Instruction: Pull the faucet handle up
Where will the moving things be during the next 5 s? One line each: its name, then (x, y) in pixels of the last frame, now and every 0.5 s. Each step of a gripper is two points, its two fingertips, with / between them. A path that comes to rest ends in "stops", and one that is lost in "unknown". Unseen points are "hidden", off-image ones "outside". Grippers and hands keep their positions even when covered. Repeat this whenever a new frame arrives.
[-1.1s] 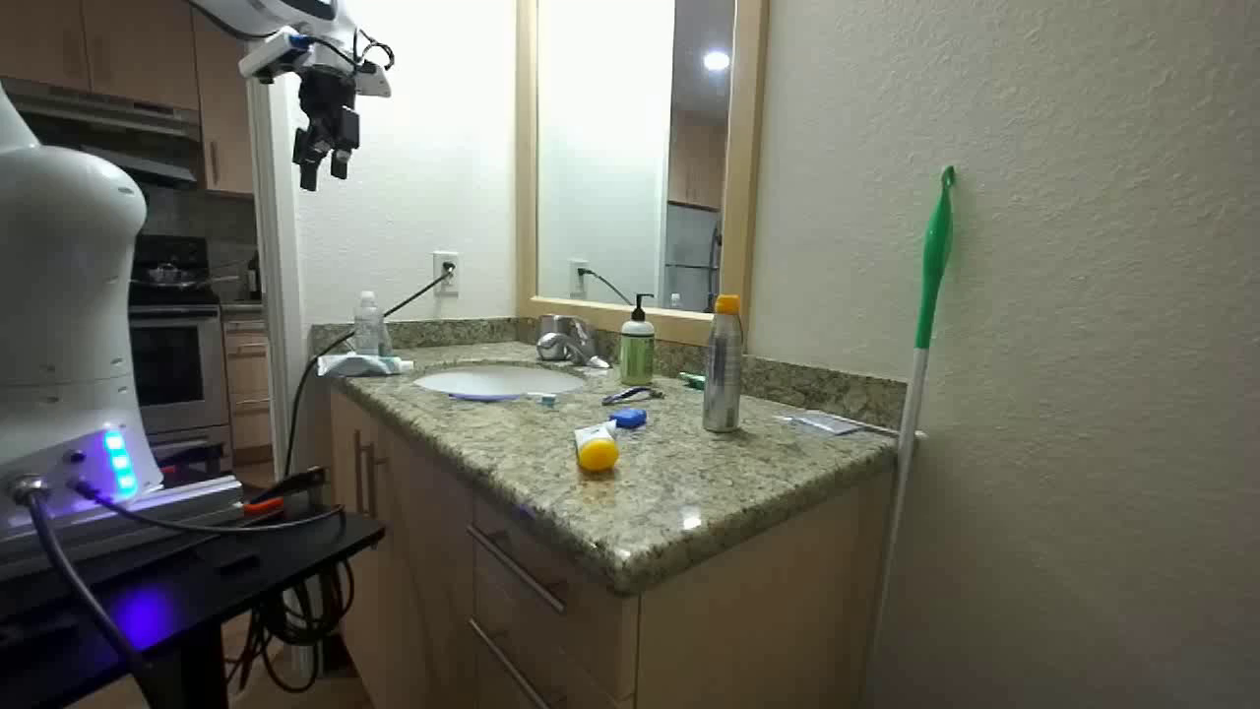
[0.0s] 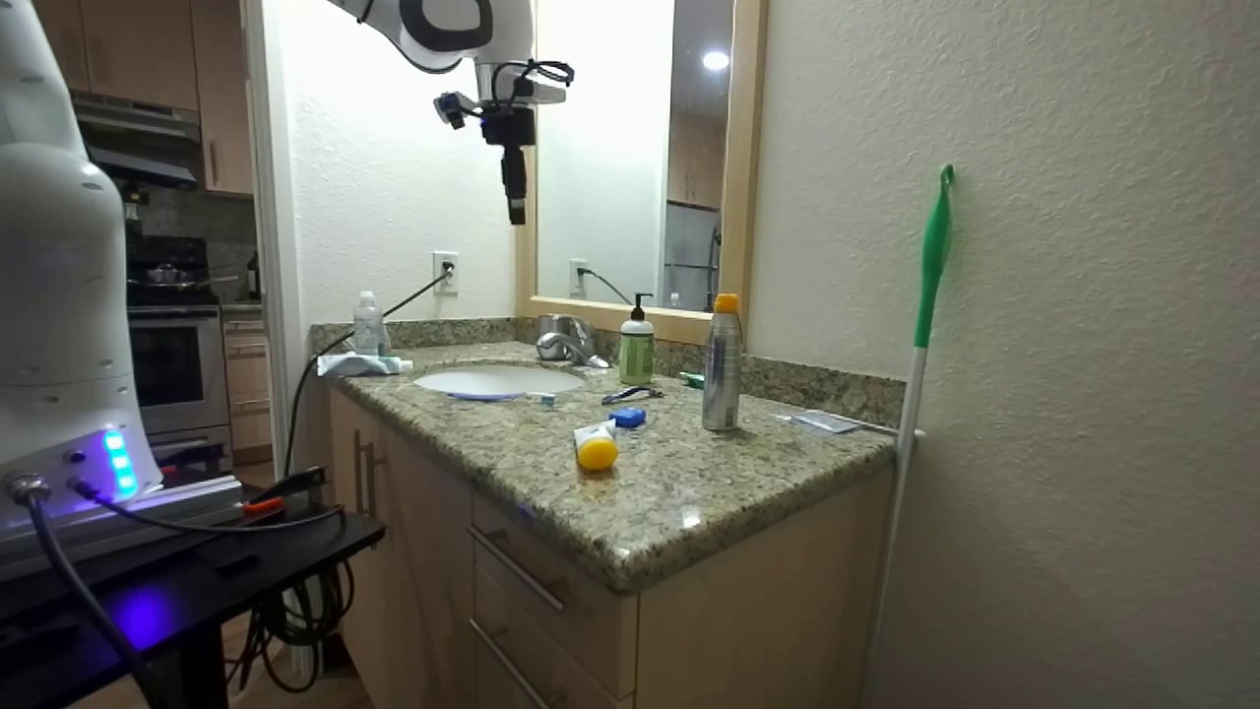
black robot gripper: (514, 223)/(520, 225) (511, 255)/(520, 254) (509, 285)/(521, 281) (519, 294)/(531, 293) (529, 303)/(541, 305) (543, 310)/(555, 314) (551, 310)/(564, 314) (550, 308)/(564, 312) (559, 317)/(573, 321) (568, 323)/(579, 327) (563, 329)/(575, 333)

